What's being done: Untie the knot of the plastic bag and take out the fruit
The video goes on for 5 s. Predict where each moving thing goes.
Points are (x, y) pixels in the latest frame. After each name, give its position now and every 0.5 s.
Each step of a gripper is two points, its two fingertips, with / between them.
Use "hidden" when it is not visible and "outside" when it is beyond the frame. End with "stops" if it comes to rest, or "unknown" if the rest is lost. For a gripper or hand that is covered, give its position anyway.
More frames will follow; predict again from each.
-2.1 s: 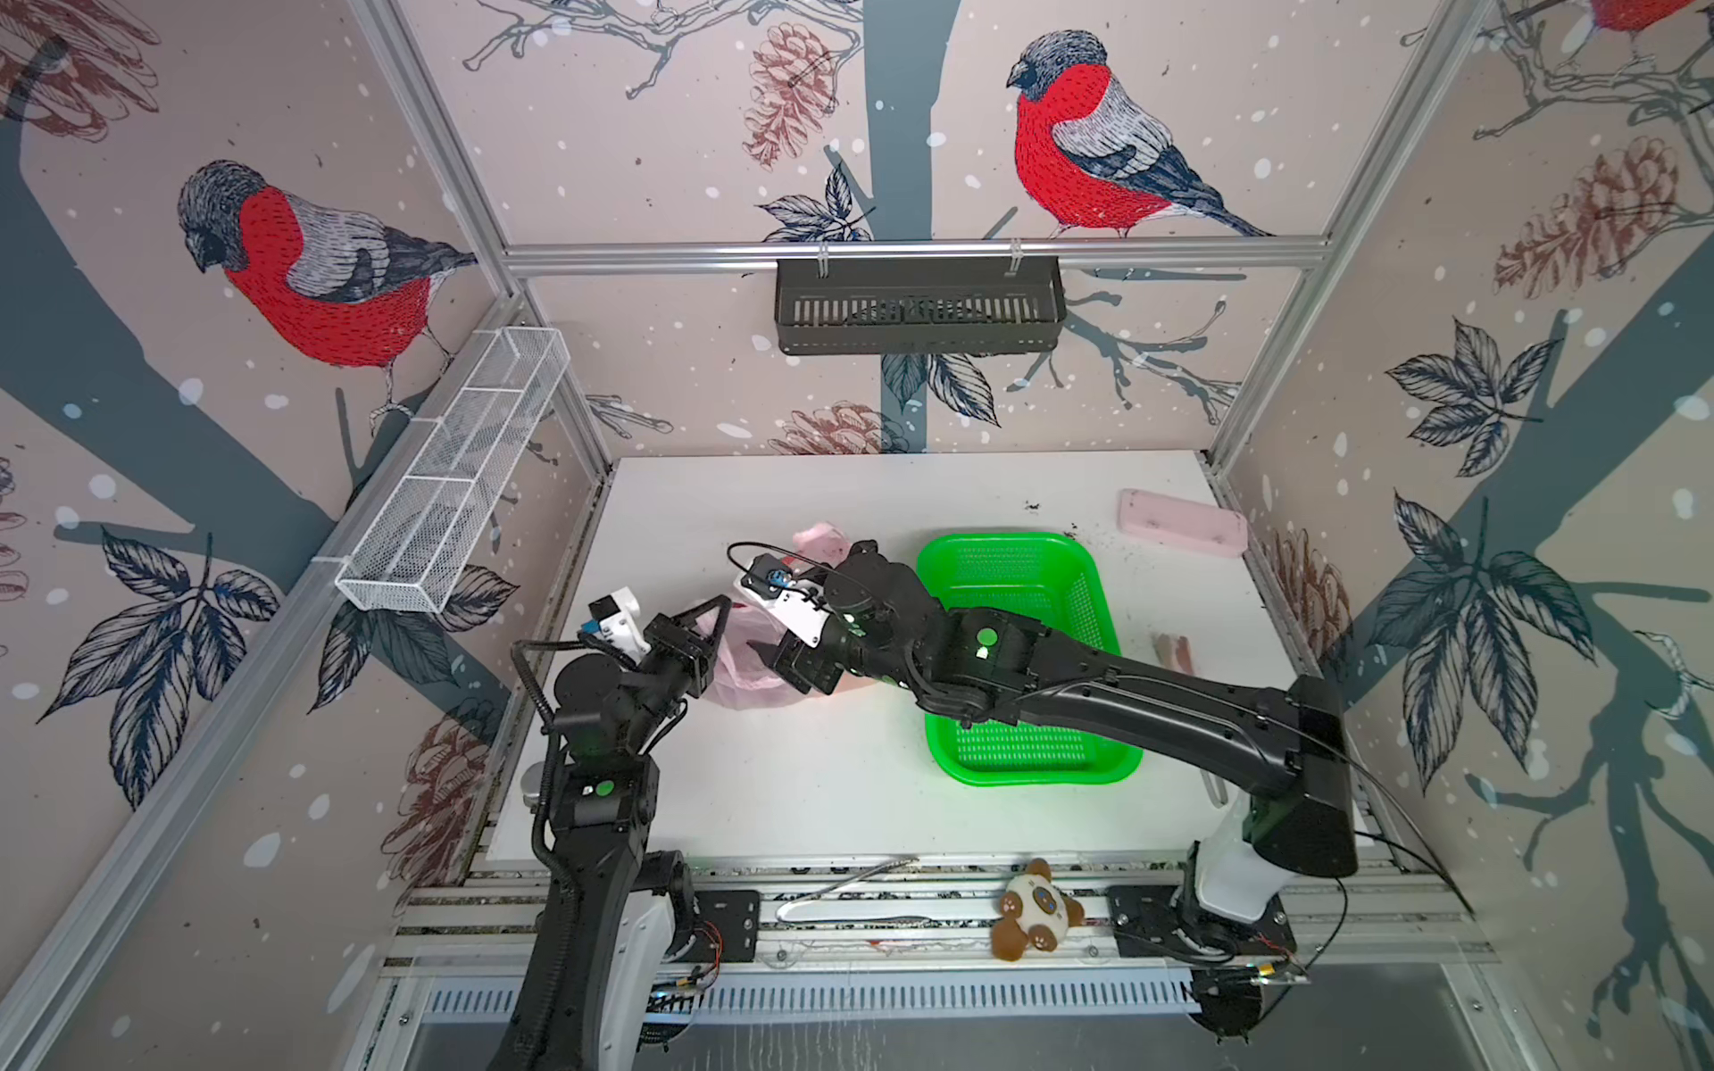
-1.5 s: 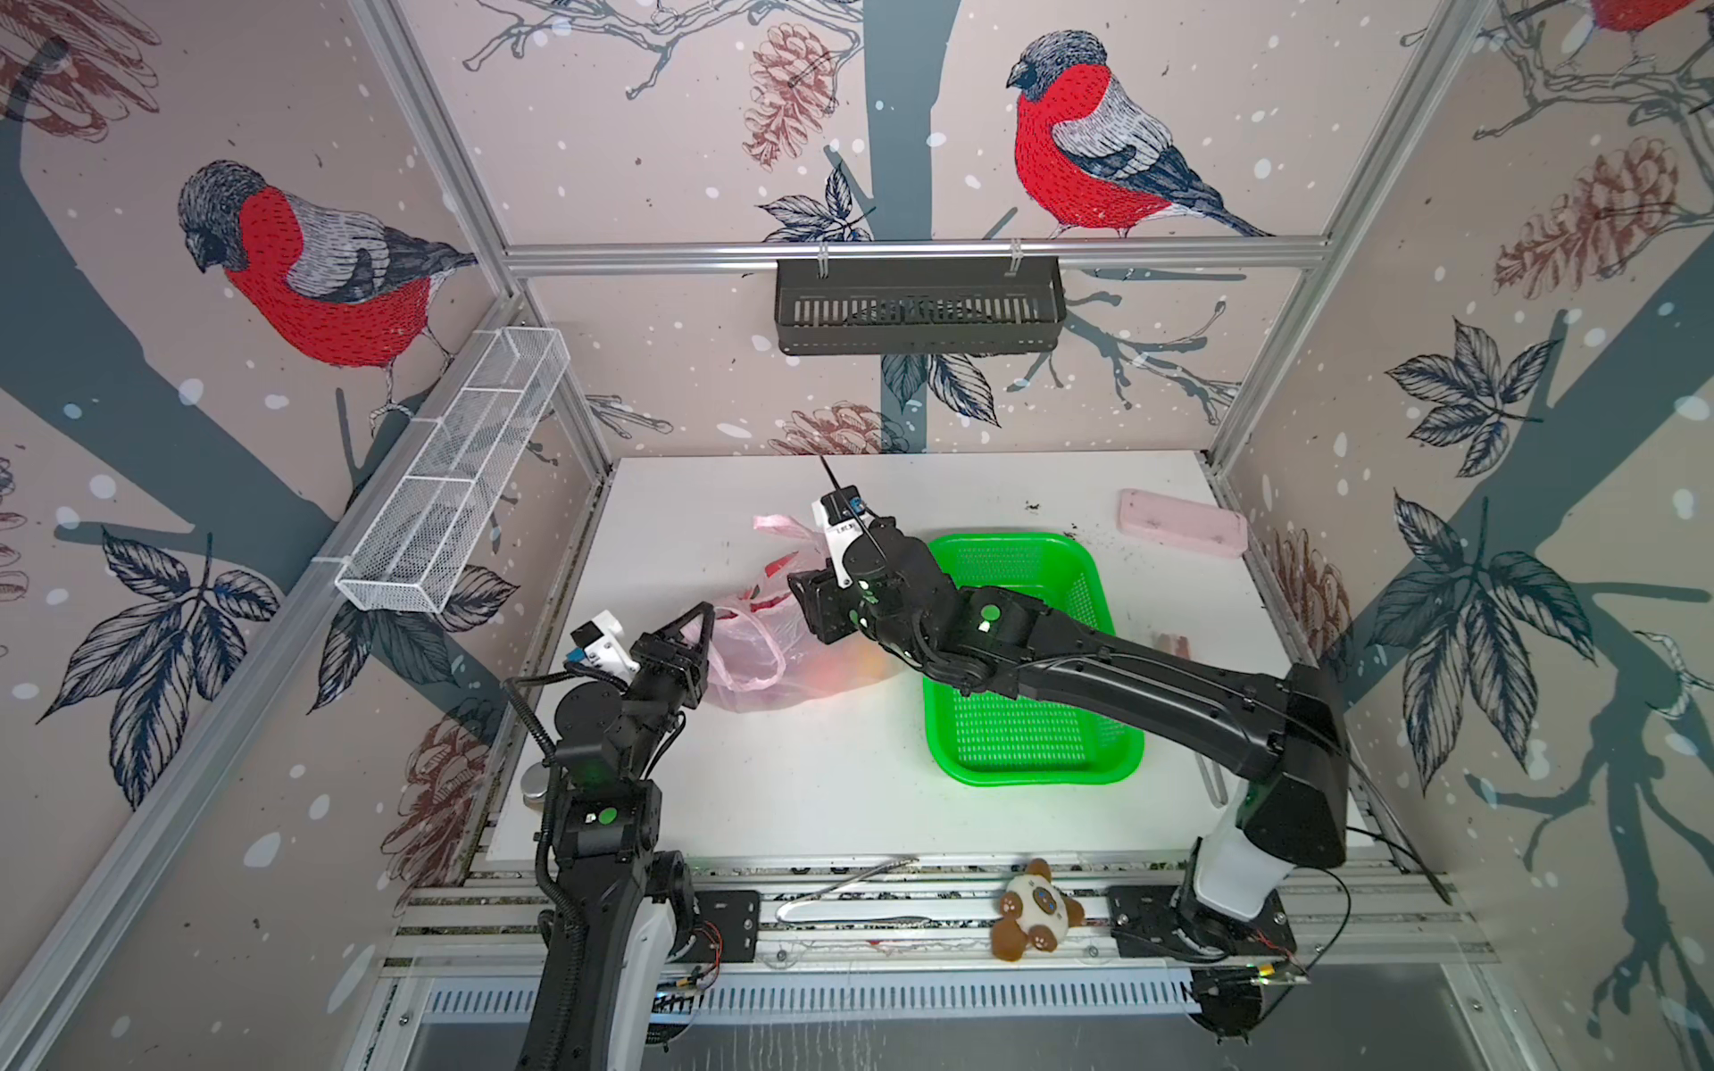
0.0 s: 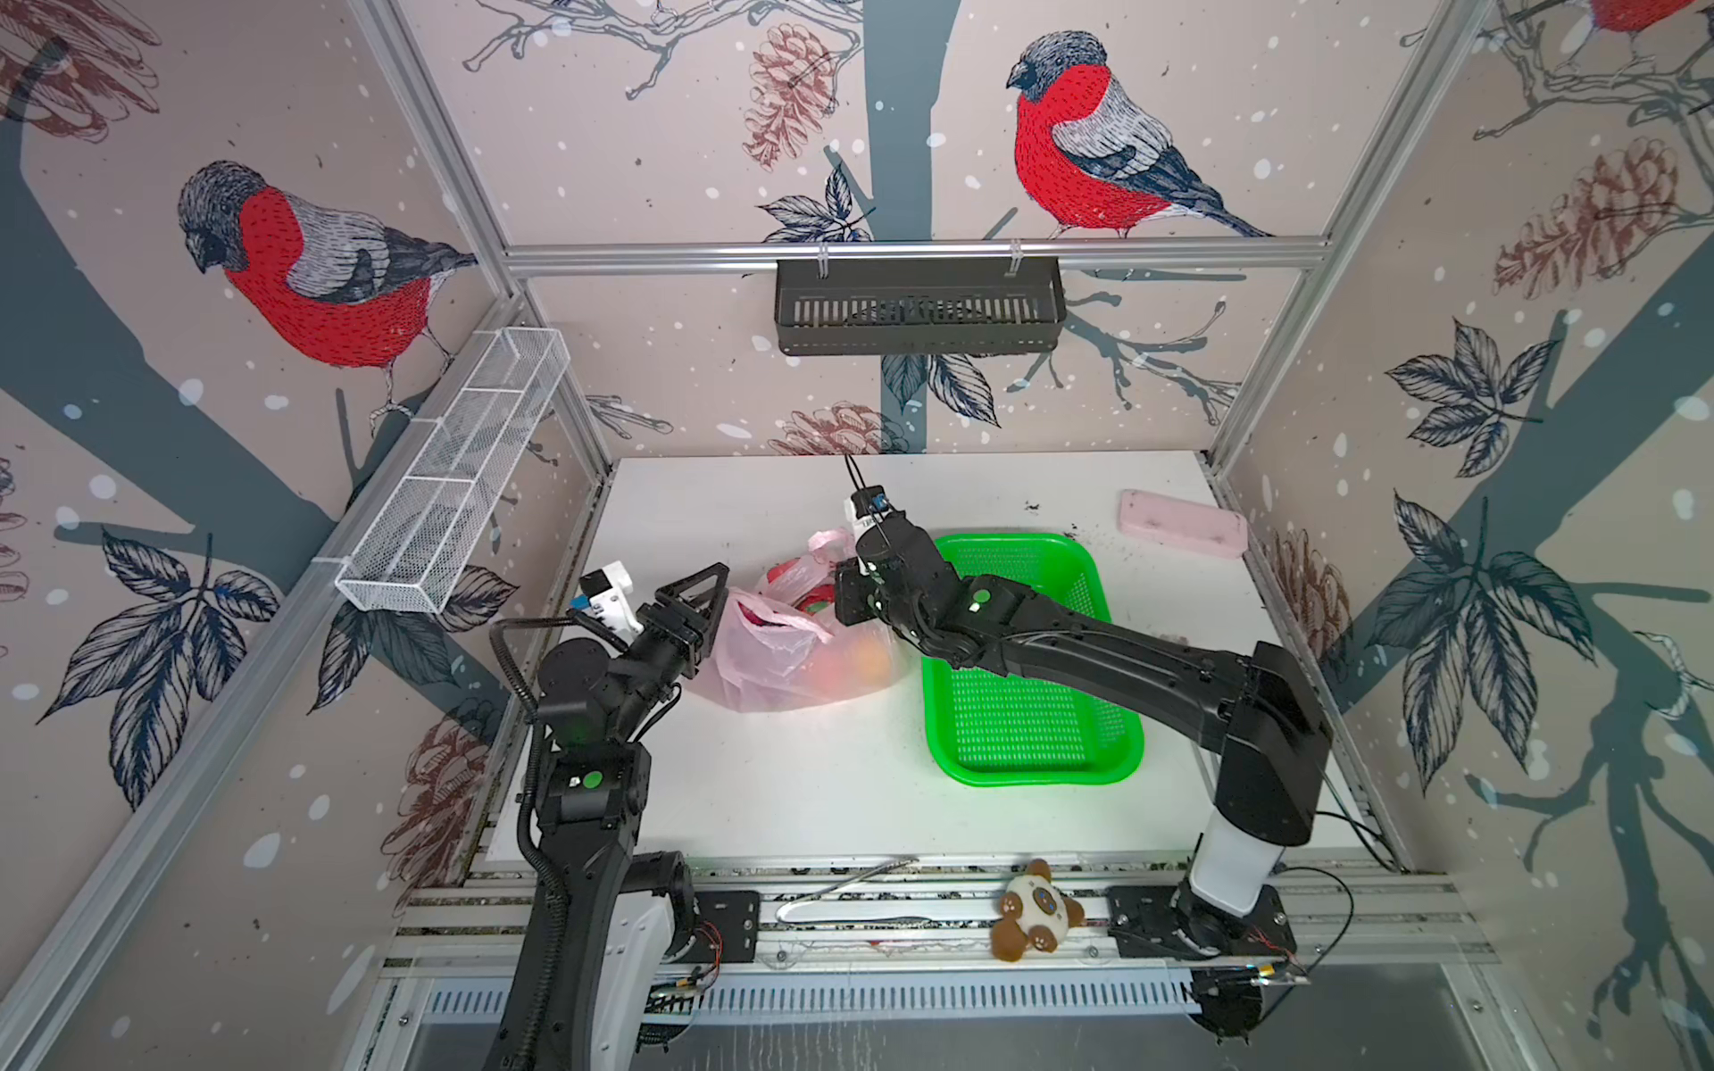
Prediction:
left gripper: (723, 565)/(726, 584) (705, 569)/(739, 575) (740, 606)/(763, 623) (788, 619)/(795, 652) (808, 592)/(811, 625) (784, 571)/(788, 596) (761, 550)/(766, 567) (736, 559)/(741, 569) (708, 611)/(713, 620) (688, 655)/(694, 663) (684, 678)/(692, 685)
right gripper: (833, 576)/(838, 565) (831, 569)/(836, 558) (829, 566)/(834, 555) (826, 566)/(832, 555) (826, 569)/(831, 559) (827, 574)/(833, 563) (829, 578)/(835, 568) (840, 597)/(846, 587) (866, 637)/(871, 628) (887, 661)/(892, 653) (886, 662)/(892, 654)

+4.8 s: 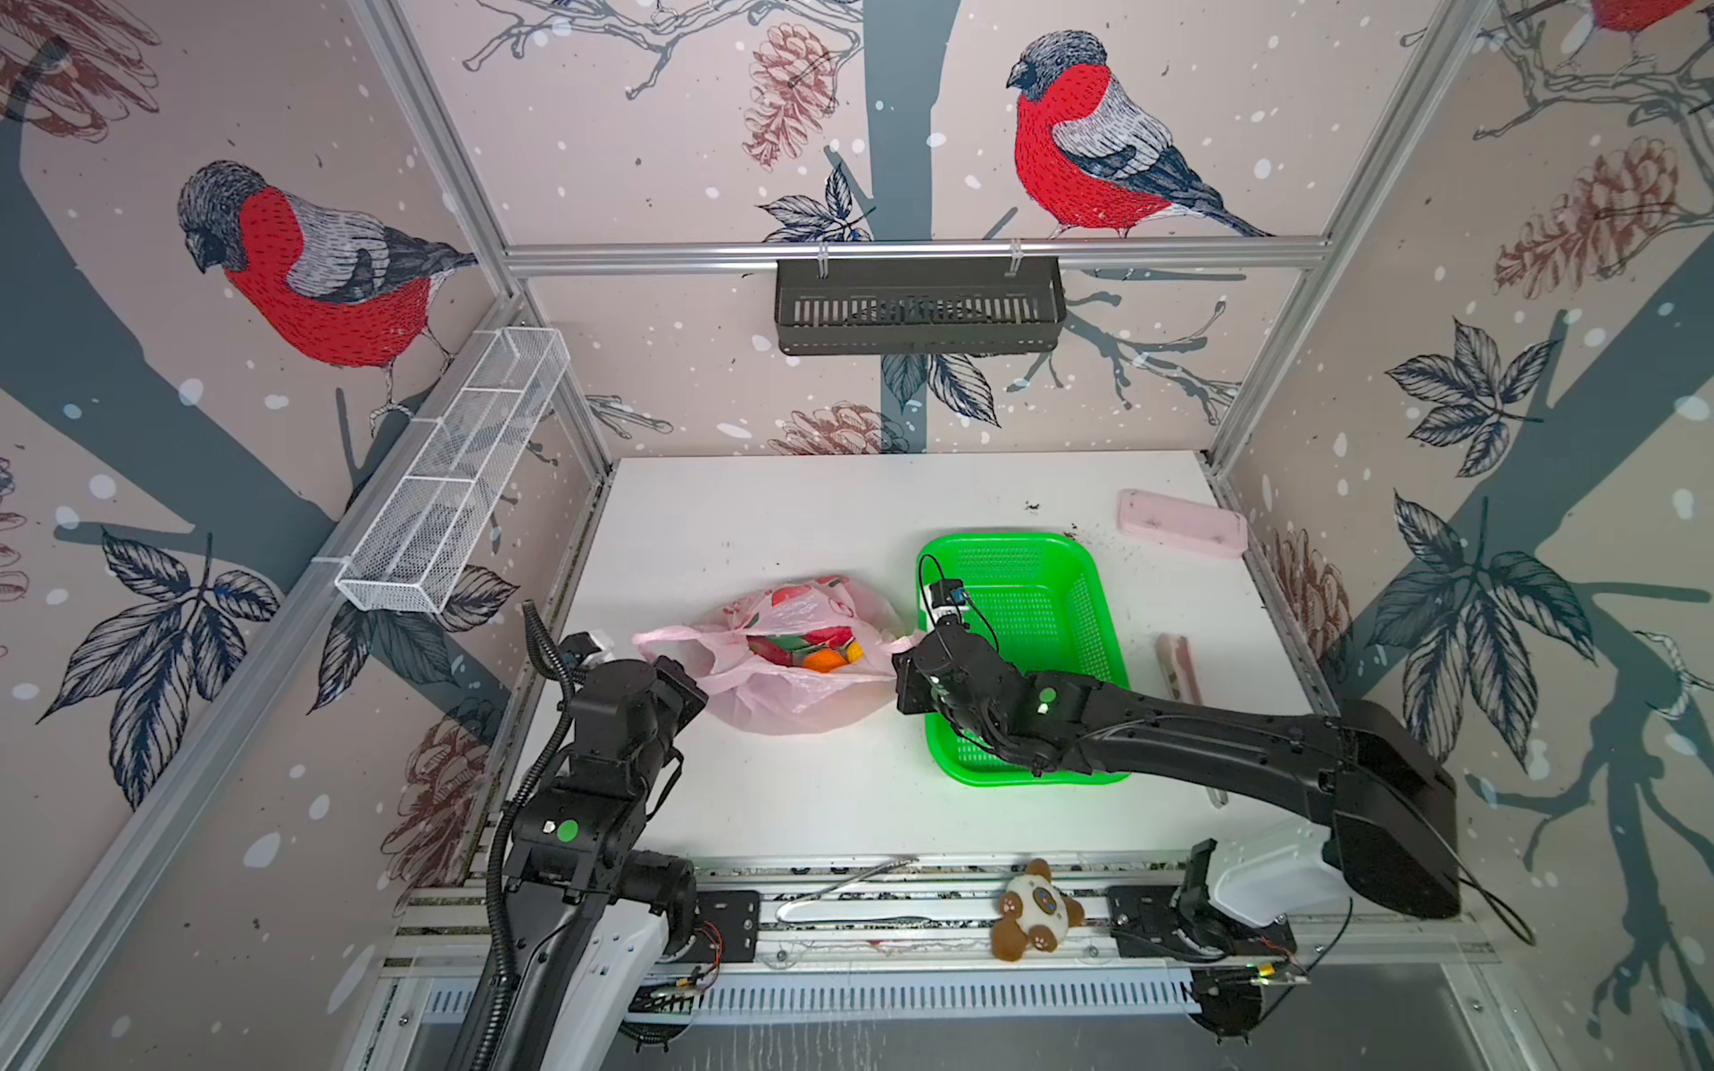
right gripper: (895, 661)/(900, 653) (873, 664)/(881, 656) (825, 652)/(838, 633) (779, 655)/(792, 629) (790, 700)/(804, 673) (795, 710)/(812, 680) (788, 690)/(807, 661) stops

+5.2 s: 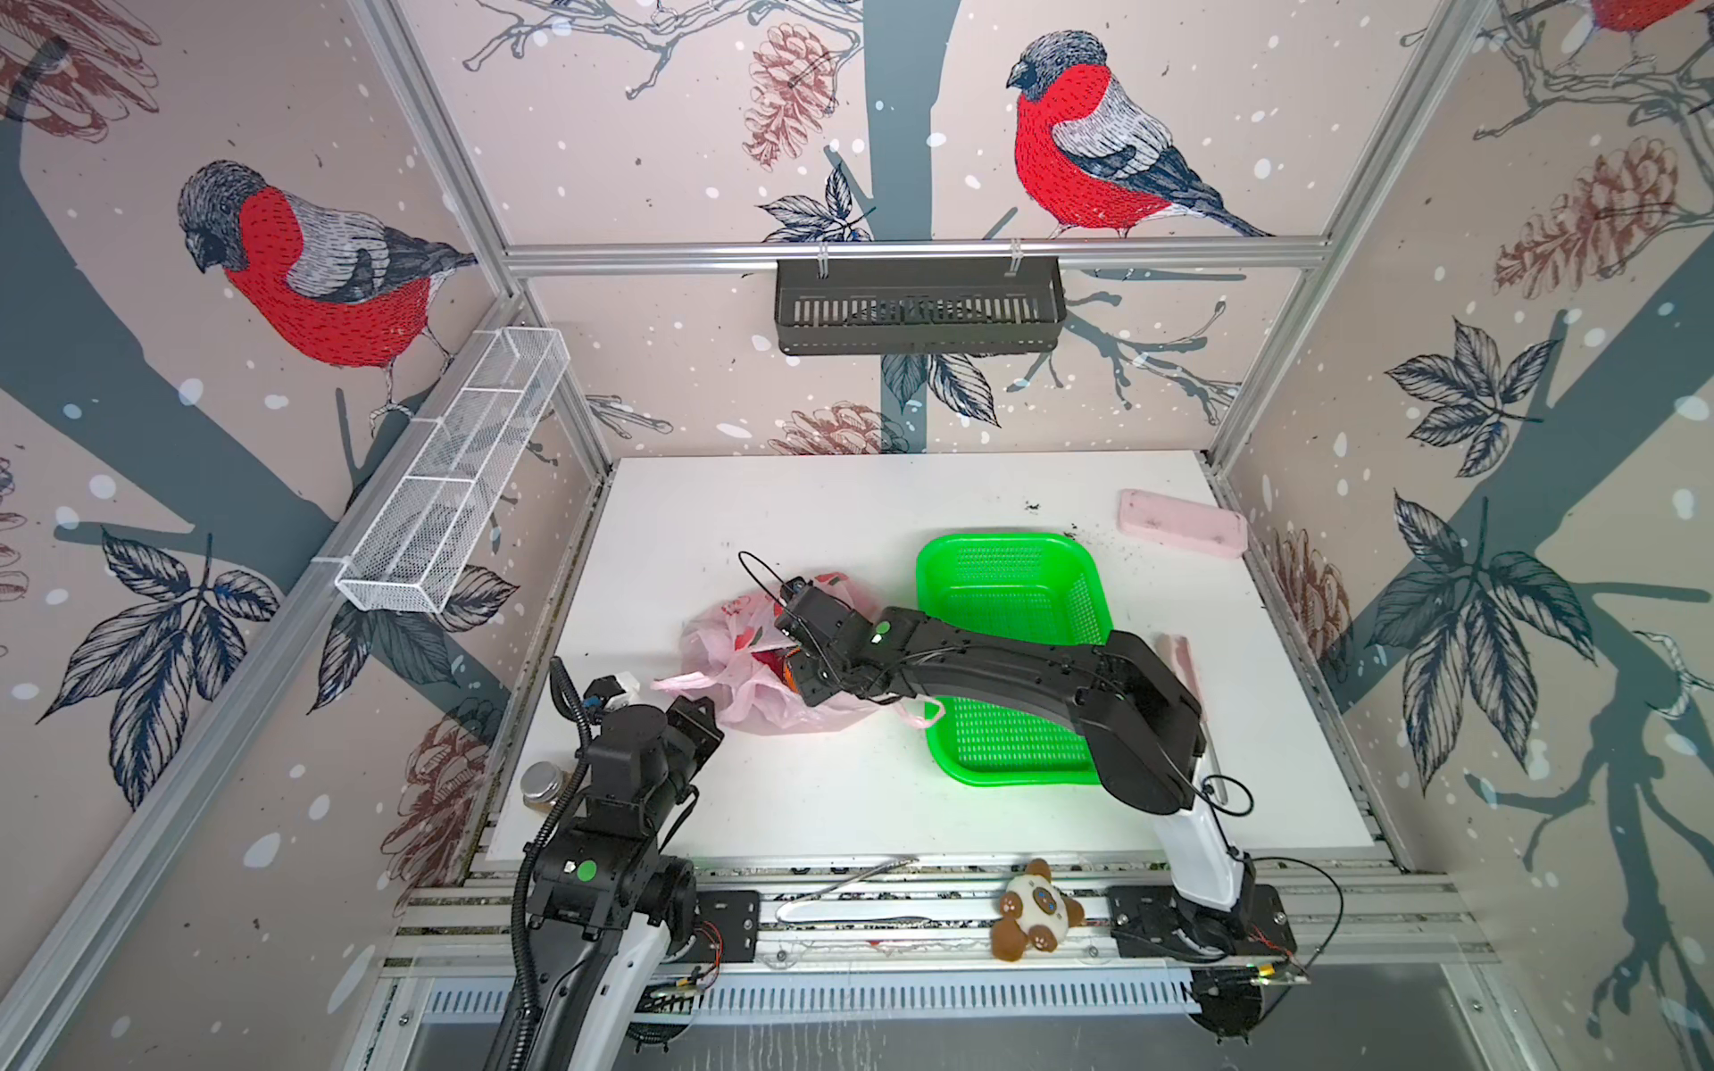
orange fruit: (801, 669) (793, 653) (789, 627) (840, 591) (937, 569) (964, 592) (967, 601) (965, 600) (964, 600) hidden (964, 600)
right gripper: (790, 685)/(806, 653) (787, 672)/(801, 635) (784, 648)/(799, 610) (834, 611)/(852, 575) (932, 587)/(951, 553) (957, 610)/(973, 576) (959, 620)/(975, 583) (952, 623)/(964, 579) (947, 620)/(957, 574) (898, 629)/(896, 586) (805, 668)/(810, 632)

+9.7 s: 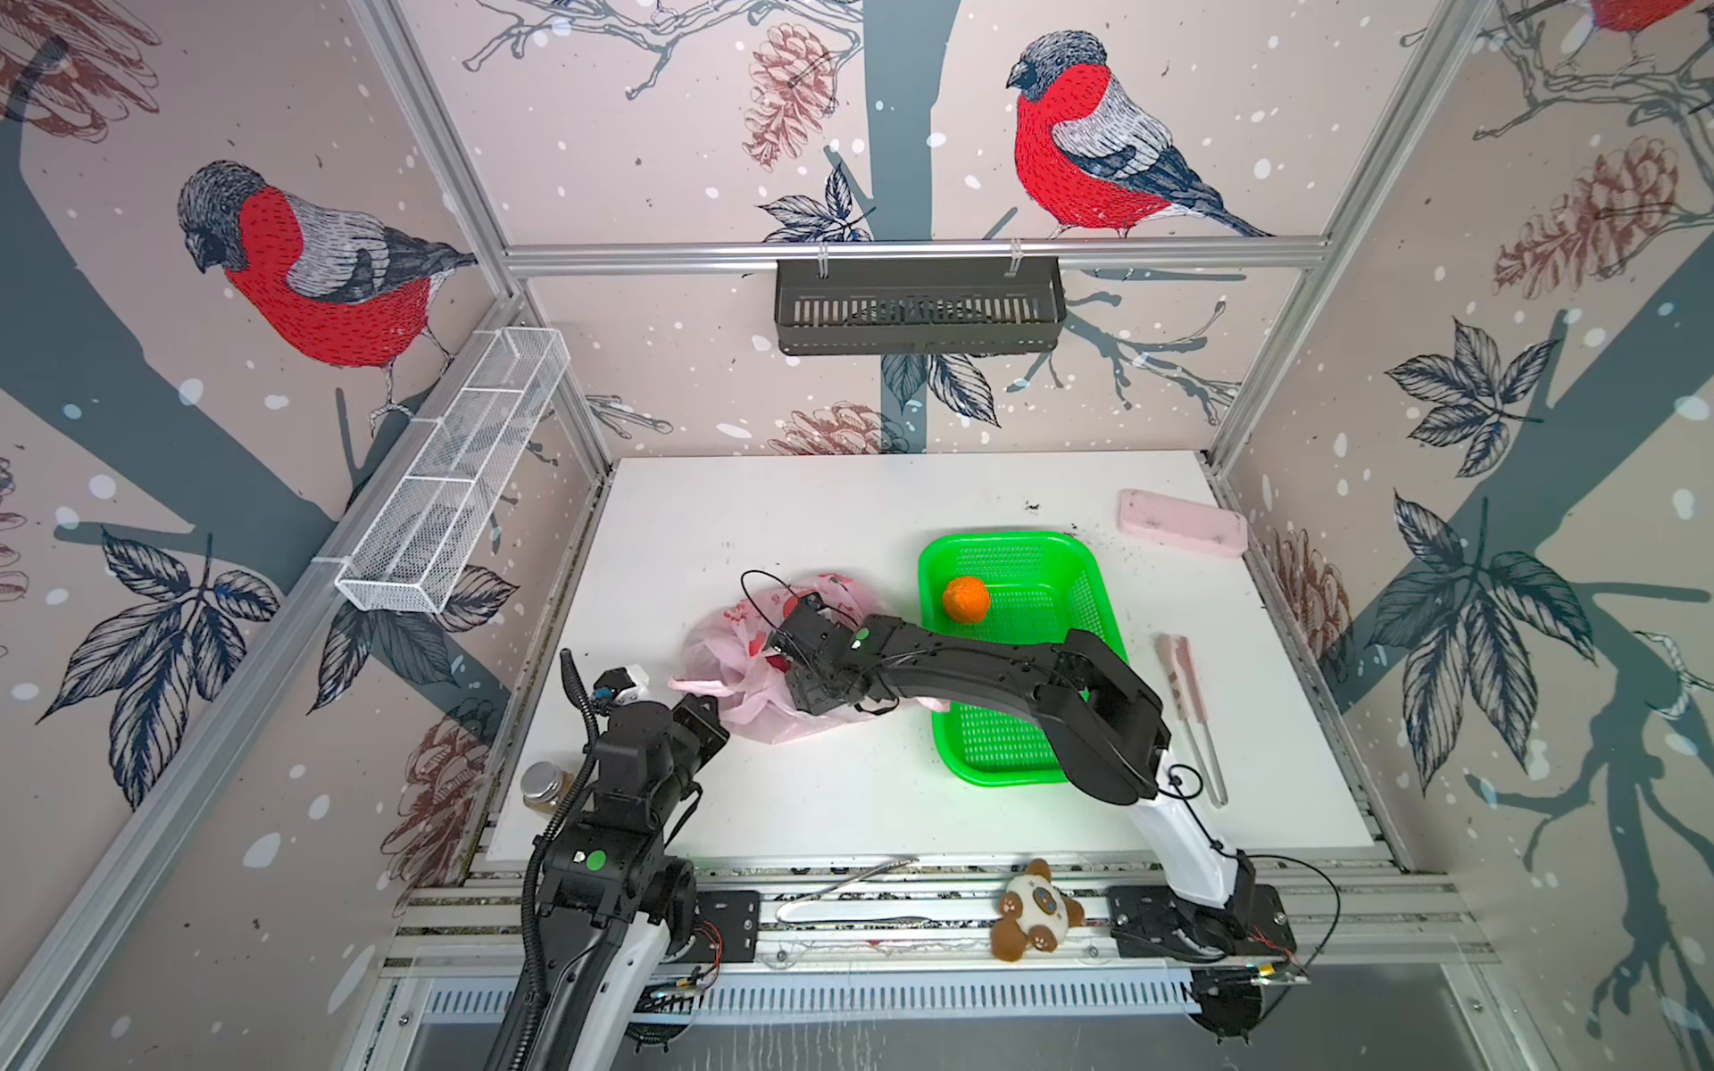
yellow fruit: hidden hidden hidden hidden (846, 594) (964, 552) (1028, 573) hidden hidden hidden hidden
right gripper: (793, 691)/(782, 653) (793, 685)/(782, 653) (798, 675)/(790, 643) (805, 648)/(809, 611) (835, 618)/(850, 578) (953, 573)/(975, 538) (1010, 589)/(1034, 560) (1006, 611)/(1030, 583) (1000, 615)/(1023, 583) (985, 615)/(1003, 576) (927, 631)/(937, 590)

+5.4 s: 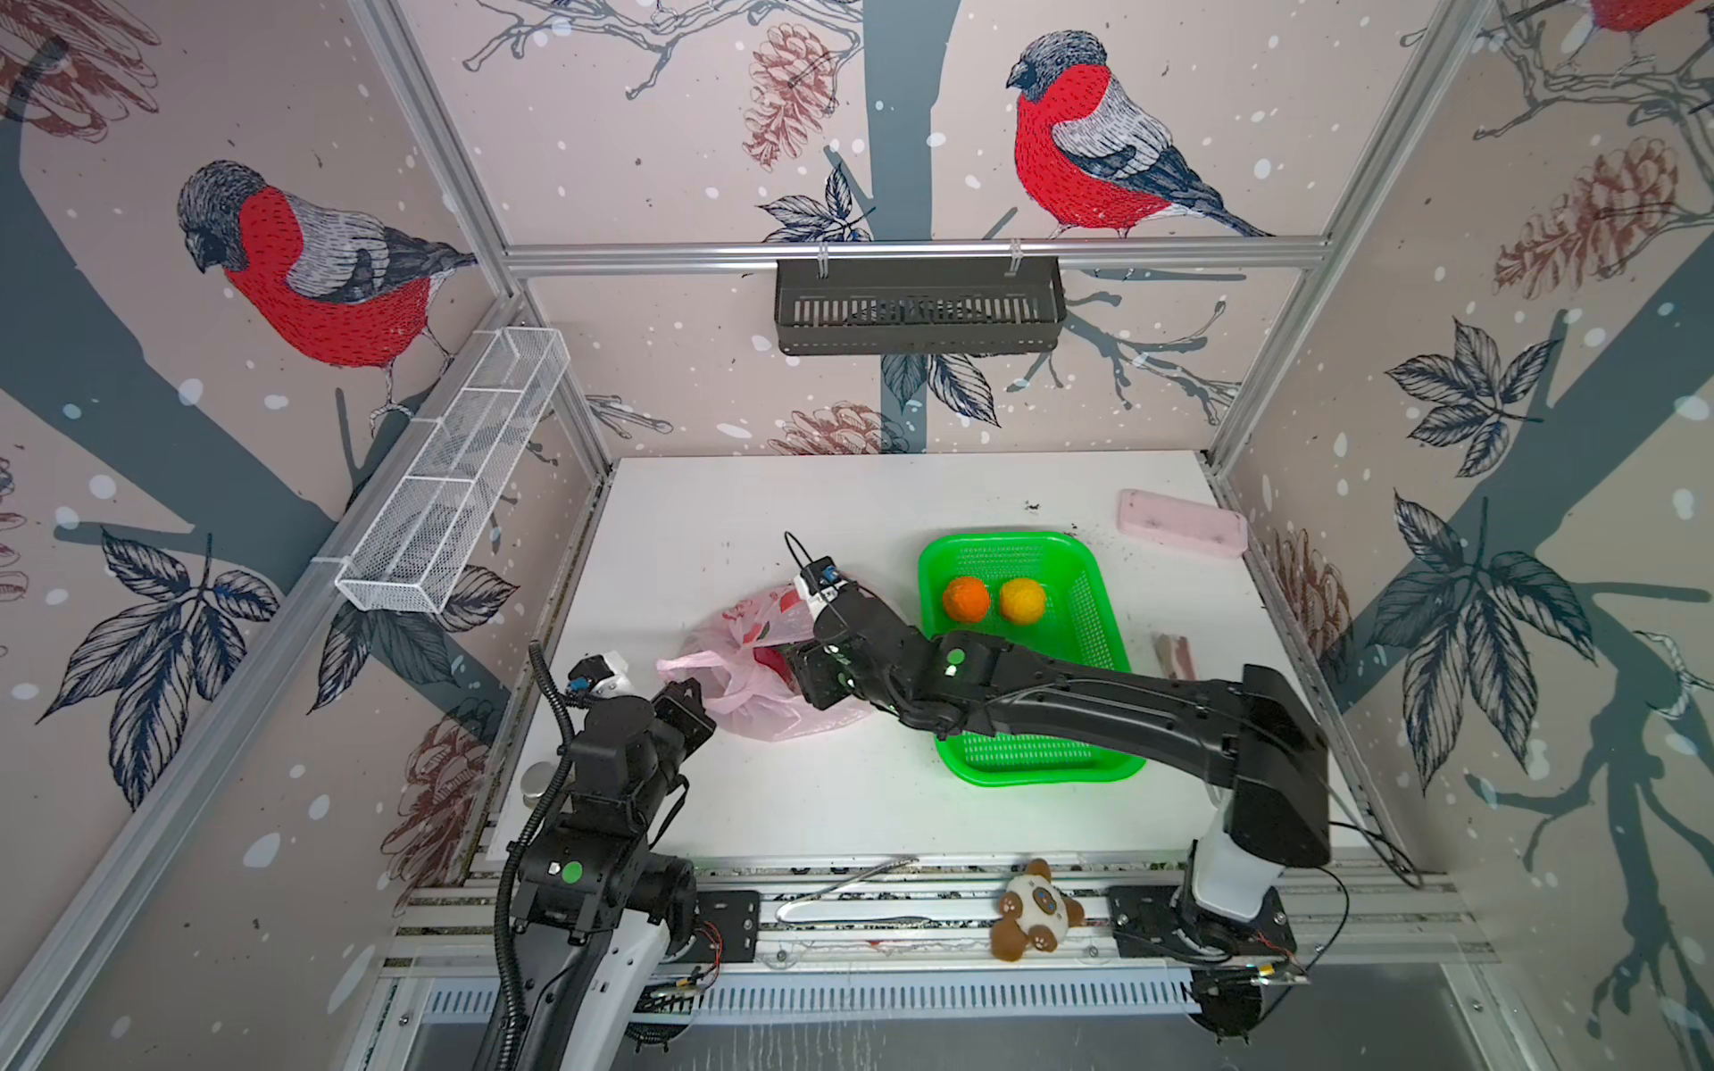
red dragon fruit: (798, 653) (792, 660) (782, 672) (776, 672) (771, 672) (768, 675) (766, 675) (764, 673) (763, 672) (767, 676) (774, 681)
left gripper: (686, 680)/(694, 685) (682, 683)/(690, 689) (674, 691)/(682, 697) (667, 697)/(674, 702) (662, 708)/(670, 713) (667, 718)/(675, 723) (669, 720)/(677, 725) (668, 712)/(675, 717) stops
right gripper: (790, 680)/(798, 645) (775, 716)/(786, 679) (789, 734)/(797, 694) (770, 698)/(786, 661) (746, 691)/(763, 656) (736, 693)/(758, 656) (732, 693)/(756, 656) (745, 691)/(765, 656) (759, 693)/(776, 658) (769, 698)/(786, 663) (777, 702)/(793, 668)

